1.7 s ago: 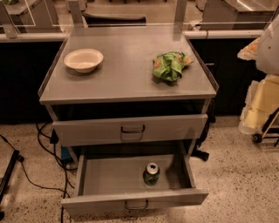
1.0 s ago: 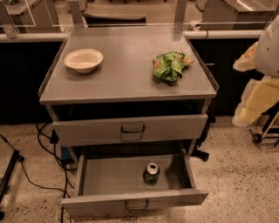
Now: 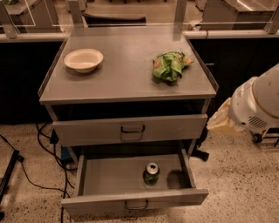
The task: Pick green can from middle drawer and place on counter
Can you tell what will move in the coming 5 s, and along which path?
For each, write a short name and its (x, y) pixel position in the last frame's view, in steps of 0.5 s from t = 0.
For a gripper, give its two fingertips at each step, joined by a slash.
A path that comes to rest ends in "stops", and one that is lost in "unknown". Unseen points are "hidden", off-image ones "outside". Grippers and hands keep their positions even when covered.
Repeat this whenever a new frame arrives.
robot gripper with yellow fingers: (208, 129)/(208, 125) (201, 139)/(201, 135) (194, 149)/(194, 145) (183, 157)/(184, 153) (177, 164)/(177, 161) (172, 171)/(173, 167) (168, 176)/(169, 172) (165, 179)/(168, 172) (161, 185)/(167, 167) (157, 188)/(166, 162) (152, 191)/(164, 157)

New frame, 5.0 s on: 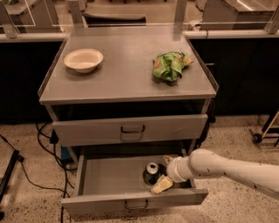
robot gripper with yellow fingers: (152, 191)/(164, 157) (151, 188)/(163, 155) (151, 187)/(163, 154) (150, 187)/(162, 155) (148, 186)/(161, 156) (147, 186)/(160, 157) (146, 184)/(158, 159) (146, 182)/(156, 162) (146, 179)/(154, 164) (146, 180)/(154, 164) (147, 177)/(155, 161)

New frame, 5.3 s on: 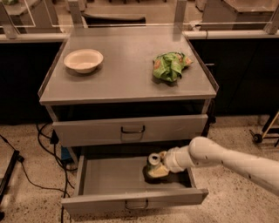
green soda can: (153, 166) (154, 155) (155, 145) (155, 133) (153, 115) (149, 94) (145, 75) (140, 69) (136, 73) (133, 76) (133, 76)
robot gripper with yellow fingers: (149, 174)/(156, 157) (150, 164)/(157, 147) (151, 155)/(158, 136) (151, 144)/(158, 124) (148, 125)/(155, 105) (144, 105)/(151, 85) (140, 84)/(147, 65) (135, 78)/(142, 59) (130, 81)/(138, 63) (128, 84)/(135, 66) (127, 84)/(135, 66)

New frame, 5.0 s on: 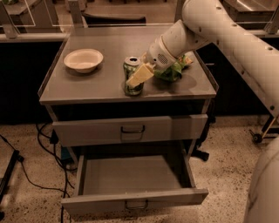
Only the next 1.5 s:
robot gripper with yellow fingers: (127, 84)/(135, 66) (127, 84)/(135, 66) (128, 88)/(136, 63) (128, 91)/(138, 60)

